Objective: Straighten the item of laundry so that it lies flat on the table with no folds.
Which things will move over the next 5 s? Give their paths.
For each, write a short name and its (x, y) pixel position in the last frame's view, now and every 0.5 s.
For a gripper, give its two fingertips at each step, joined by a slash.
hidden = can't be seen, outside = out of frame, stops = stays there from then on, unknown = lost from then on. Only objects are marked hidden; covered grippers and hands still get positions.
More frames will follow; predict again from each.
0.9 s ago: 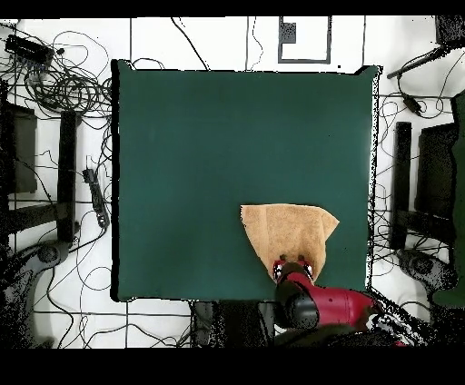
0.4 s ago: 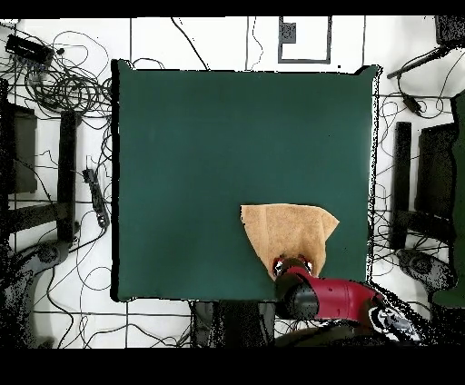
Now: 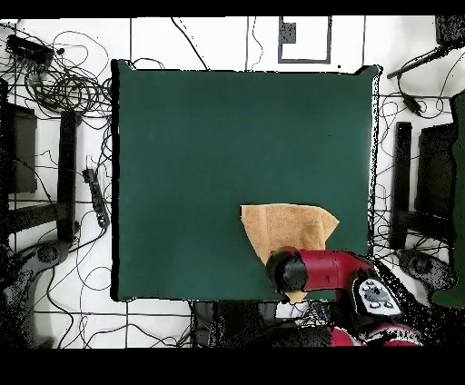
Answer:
tan towel: (289, 243) (289, 243) (289, 243) (289, 243) (289, 243) (288, 242) (286, 241) (282, 238) (276, 233) (269, 227) (267, 226)
gripper: (284, 255)/(297, 255) (284, 255)/(297, 255) (283, 255)/(297, 255) (283, 255)/(296, 255) (282, 254)/(296, 255) (280, 253)/(294, 254) (277, 249)/(290, 251) (269, 244)/(282, 246) (260, 236)/(273, 238) (250, 226)/(264, 228) (250, 226)/(263, 229)

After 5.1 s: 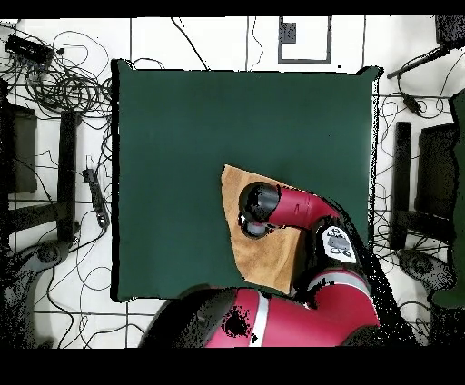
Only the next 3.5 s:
tan towel: (267, 226) (267, 225) (264, 219) (262, 212) (261, 210) (260, 209) (257, 205) (254, 201)
gripper: (250, 226)/(263, 229) (250, 226)/(263, 230) (245, 216)/(257, 221) (242, 210)/(254, 216) (241, 208)/(253, 214) (240, 207)/(252, 213) (238, 202)/(250, 208) (236, 197)/(247, 203)

